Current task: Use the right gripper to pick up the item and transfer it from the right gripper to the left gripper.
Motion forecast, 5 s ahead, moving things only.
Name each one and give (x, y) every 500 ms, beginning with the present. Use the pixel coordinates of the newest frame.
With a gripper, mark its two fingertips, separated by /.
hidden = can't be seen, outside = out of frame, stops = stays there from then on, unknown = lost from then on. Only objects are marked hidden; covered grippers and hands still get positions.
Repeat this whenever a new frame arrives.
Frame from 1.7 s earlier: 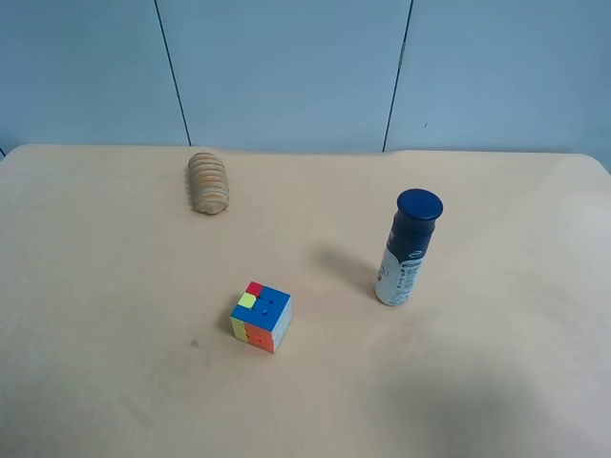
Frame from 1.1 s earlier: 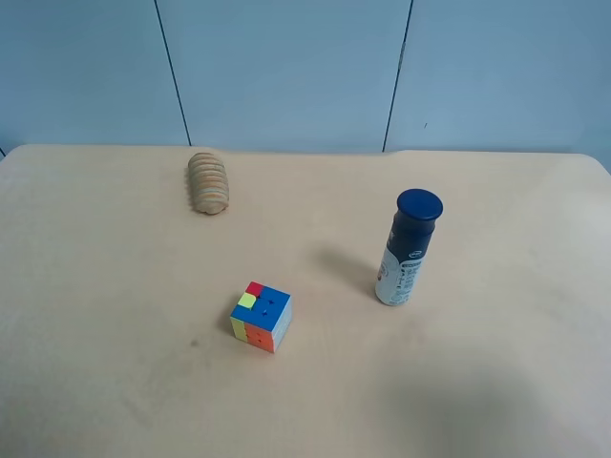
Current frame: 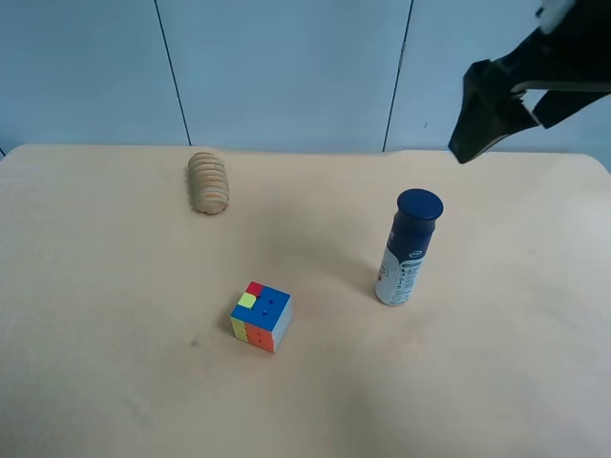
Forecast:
blue and white bottle: (407, 248) (407, 248) (407, 248) (407, 248) (408, 245) (407, 219) (393, 188) (349, 180) (294, 178) (238, 176) (200, 178)
right gripper: (458, 160)/(542, 125) (420, 203)/(494, 167) (389, 240)/(454, 204) (384, 254)/(439, 224) (398, 246)/(422, 232) (396, 219)/(422, 206) (383, 182)/(411, 175) (341, 168)/(370, 168) (286, 165)/(315, 169) (231, 162)/(260, 169) (191, 162)/(221, 172)

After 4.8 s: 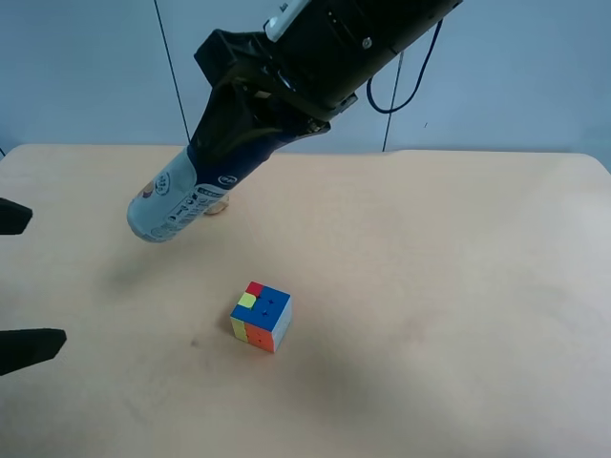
blue and white bottle: (205, 176) (191, 182) (177, 189) (167, 194) (169, 197) (172, 200) stops
left gripper: (65, 336)/(32, 214) (109, 315)/(72, 197) (154, 295)/(113, 180) (188, 277)/(145, 168) (185, 269)/(147, 178) (182, 261)/(149, 188) (180, 256)/(150, 194) stops
right gripper: (198, 160)/(227, 170) (181, 165)/(212, 175) (164, 170)/(196, 181) (149, 173)/(187, 184) (142, 172)/(207, 179) (134, 171)/(227, 173) (156, 165)/(265, 163) (292, 113)/(393, 107) (470, 27)/(555, 22) outside outside

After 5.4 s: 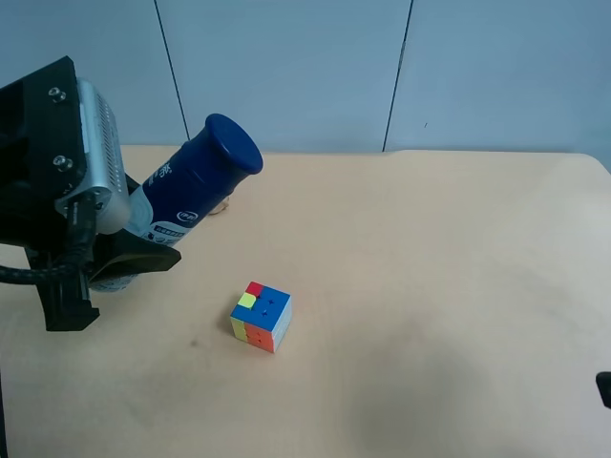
blue and white bottle: (174, 201) (174, 202) (174, 203) (174, 203) (174, 203) (174, 203) (174, 202) (173, 190) (130, 157) (100, 152) (80, 159)
left gripper: (180, 256)/(150, 194) (180, 256)/(150, 194) (180, 257)/(149, 195) (180, 258)/(149, 196) (180, 258)/(149, 196) (180, 257)/(149, 197) (184, 254)/(147, 203) (188, 238)/(150, 192) (152, 198)/(113, 161) (124, 186)/(86, 157) (104, 187)/(67, 162)

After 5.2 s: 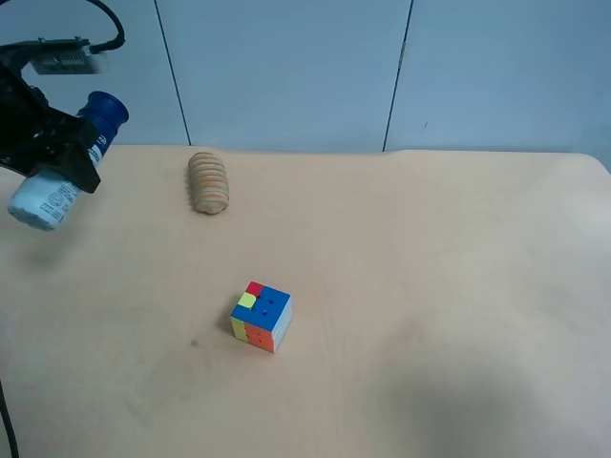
blue and white bottle: (70, 162) (85, 184) (100, 206) (114, 225) (121, 235) (125, 240) stops
left gripper: (95, 187)/(58, 164) (107, 206)/(73, 186) (120, 226)/(87, 207) (130, 237)/(93, 221) (126, 213)/(67, 203) (83, 162)/(30, 154) (29, 110)/(0, 100) outside outside outside outside

